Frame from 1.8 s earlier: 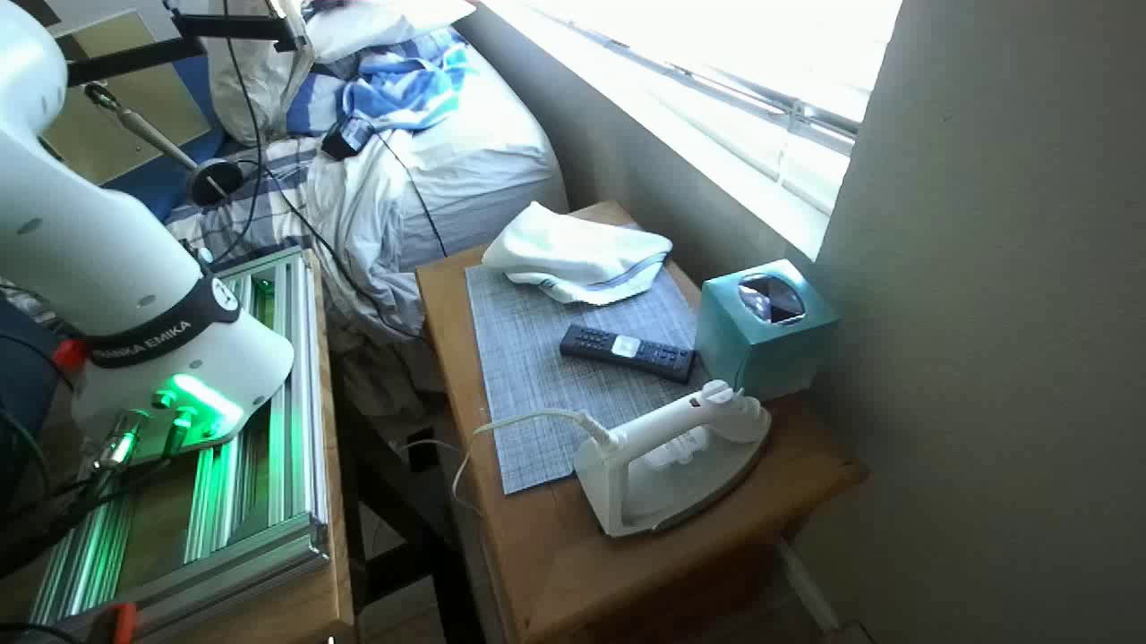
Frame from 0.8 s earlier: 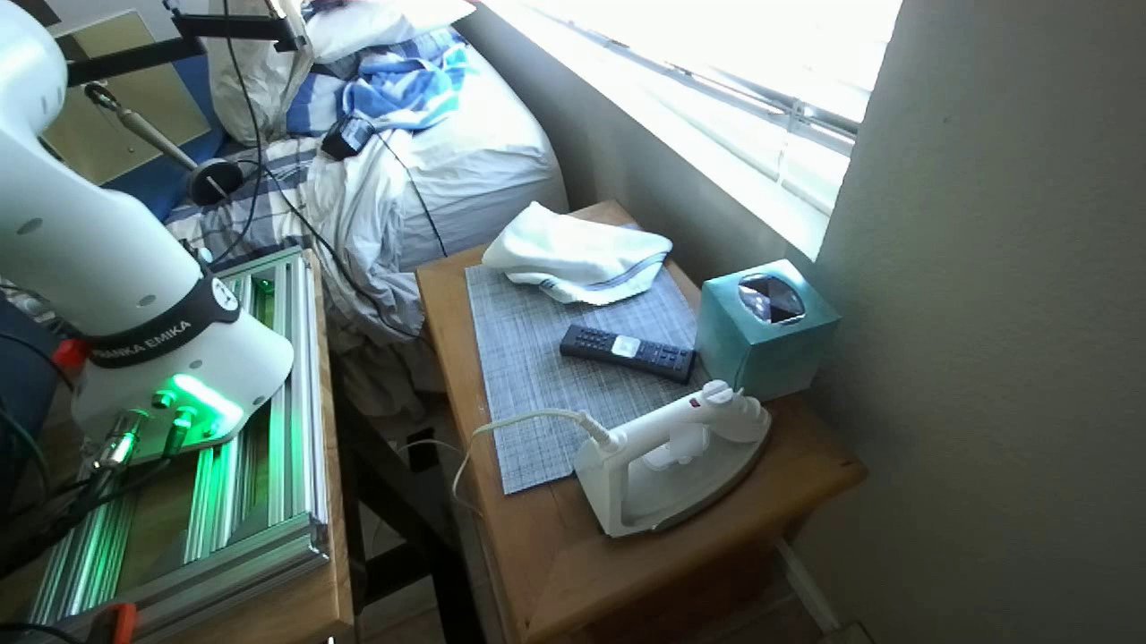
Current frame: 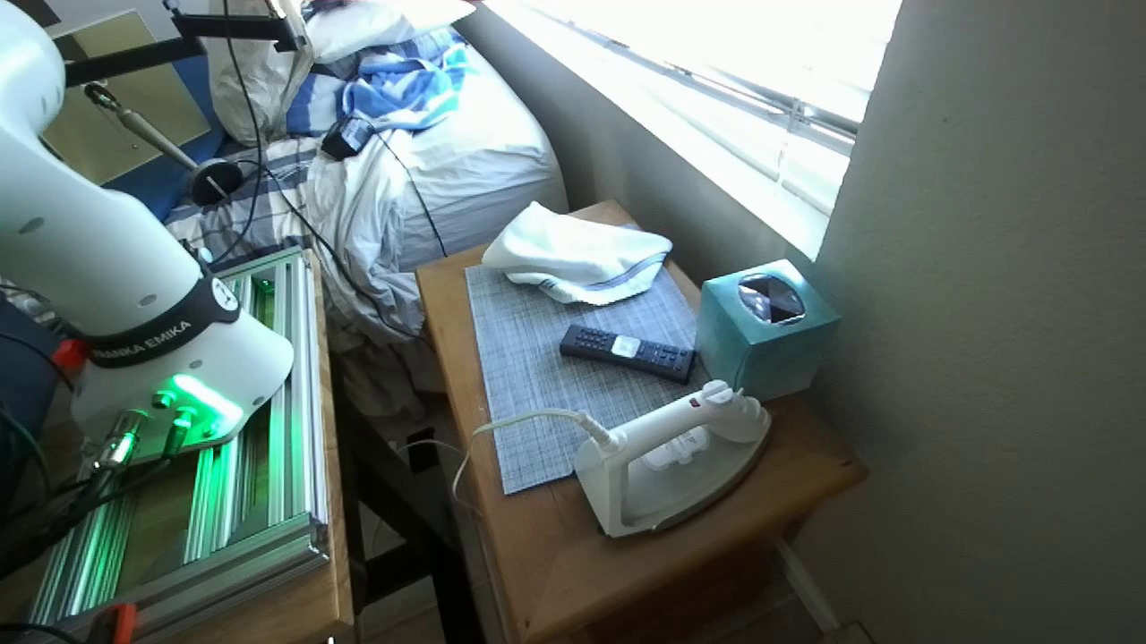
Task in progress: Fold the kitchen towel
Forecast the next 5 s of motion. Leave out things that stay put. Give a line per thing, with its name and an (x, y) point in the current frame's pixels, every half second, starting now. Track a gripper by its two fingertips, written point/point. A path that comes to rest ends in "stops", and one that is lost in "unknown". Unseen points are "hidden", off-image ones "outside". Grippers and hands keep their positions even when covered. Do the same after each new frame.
gripper: outside (426, 113)/(409, 77) (422, 167)/(409, 134) (462, 163)/(439, 128) (468, 235)/(446, 204) (469, 256)/(449, 226) (476, 255)/(462, 226) (483, 266)/(475, 245) (492, 266)/(485, 246) (498, 264)/(497, 262) (501, 243)/(500, 241)

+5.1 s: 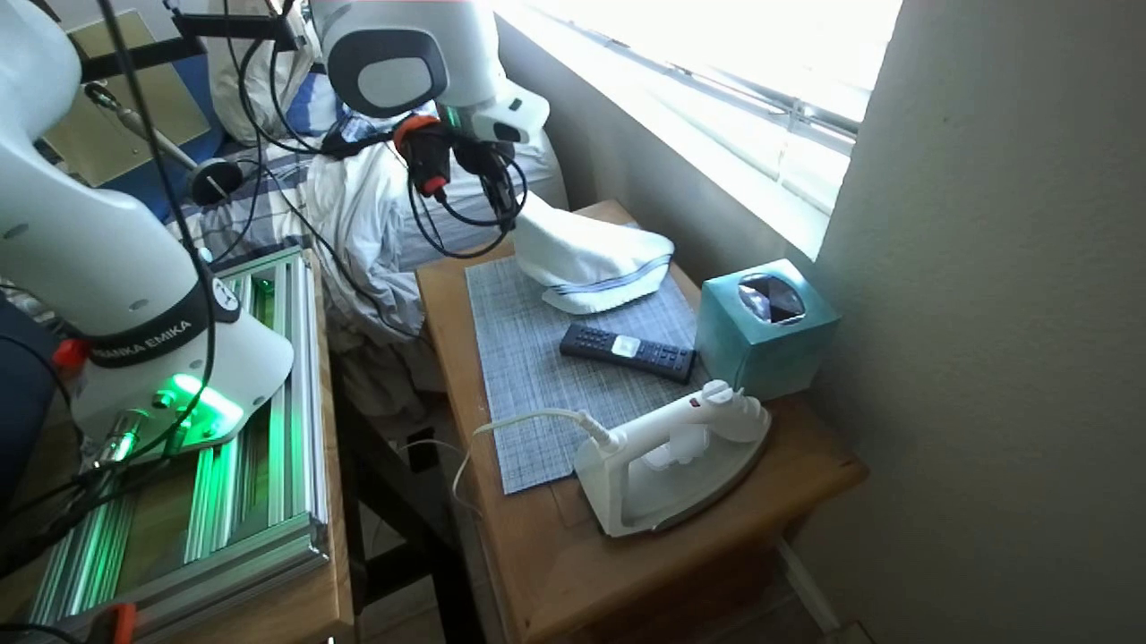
white towel with blue stripes: (585, 256) (559, 251) (522, 262) (527, 207) (557, 138) (552, 218) (562, 256) stops
gripper: (508, 228)/(507, 226) (498, 192)/(497, 190) (465, 206)/(463, 204) (497, 140)/(495, 139) (523, 70)/(520, 69) (514, 167)/(511, 166) (520, 251)/(518, 250) (509, 262)/(495, 249) (499, 216)/(462, 184) (464, 225)/(420, 194) (478, 238)/(440, 212)

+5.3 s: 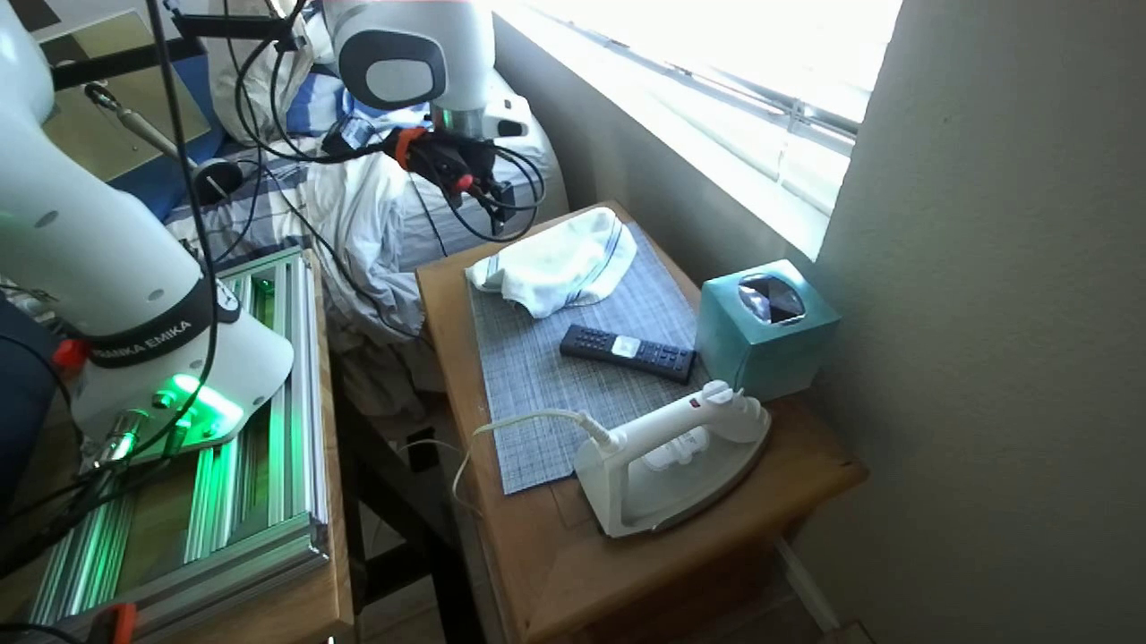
white towel with blue stripes: (559, 263) (559, 263) (559, 263) (557, 264) (569, 266) (596, 261) (608, 262) (616, 266) stops
gripper: (497, 231)/(460, 209) (502, 258)/(464, 240) (492, 268)/(457, 253) (483, 277)/(467, 270) (488, 267)/(486, 266) (559, 212)/(558, 211) (605, 214)/(604, 214) (585, 275)/(584, 274) (601, 289)/(594, 282) (595, 272)/(584, 241) (537, 262)/(538, 217)

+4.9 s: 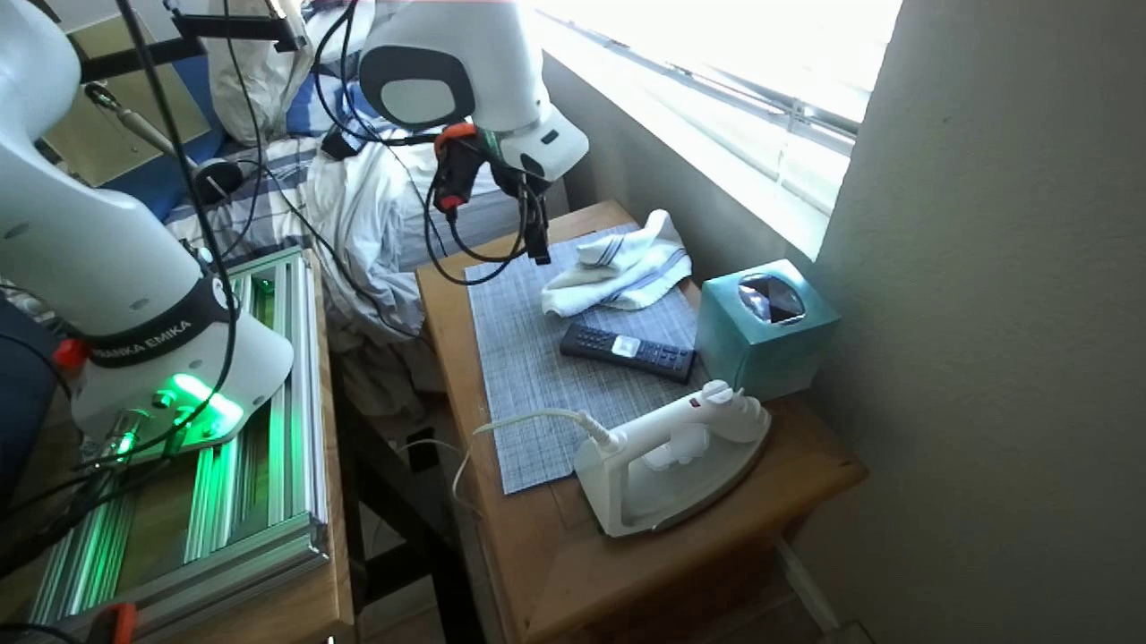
white towel with blue stripes: (623, 270) (623, 270) (623, 270) (623, 270) (623, 270) (623, 270) (623, 270) (625, 270) (615, 276) (585, 296) (584, 292)
gripper: (544, 262)/(541, 219) (539, 263)/(542, 218) (547, 311)/(569, 265) (523, 320)/(550, 281) (527, 314)/(555, 272) (536, 308)/(563, 268) (544, 321)/(563, 294) (561, 316)/(564, 311) (550, 292)/(552, 290) (508, 341)/(510, 339) (521, 291)/(523, 289)

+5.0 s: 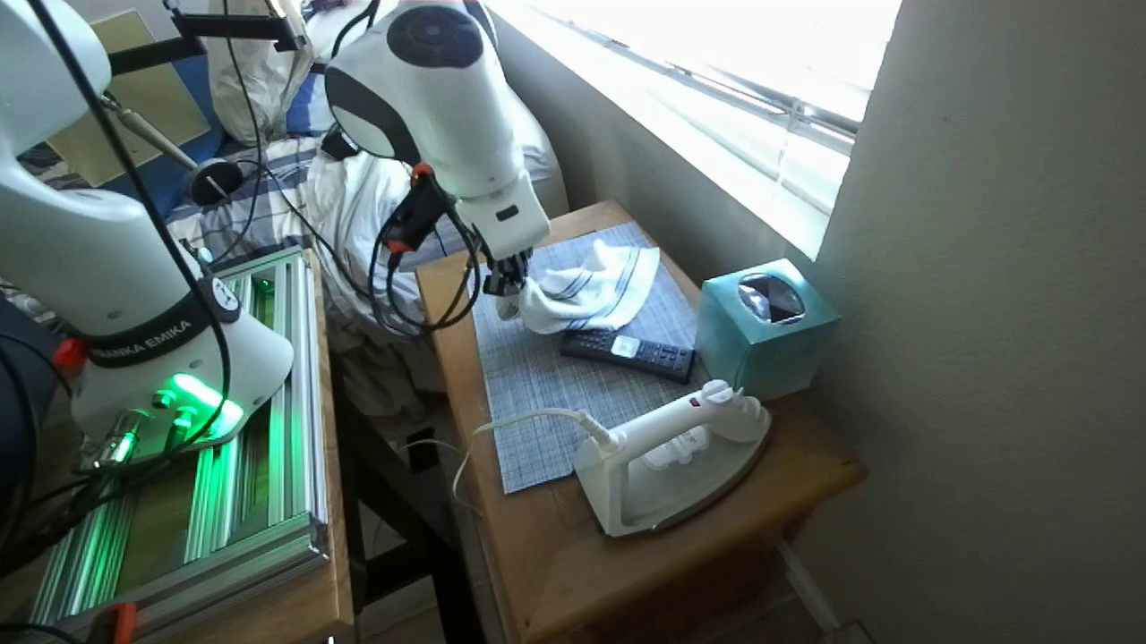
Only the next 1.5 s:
white towel with blue stripes: (584, 292) (596, 257) (600, 268) (605, 276)
gripper: (521, 291)/(523, 289) (555, 199)/(555, 197) (569, 222)/(569, 219) (576, 253)/(576, 250)

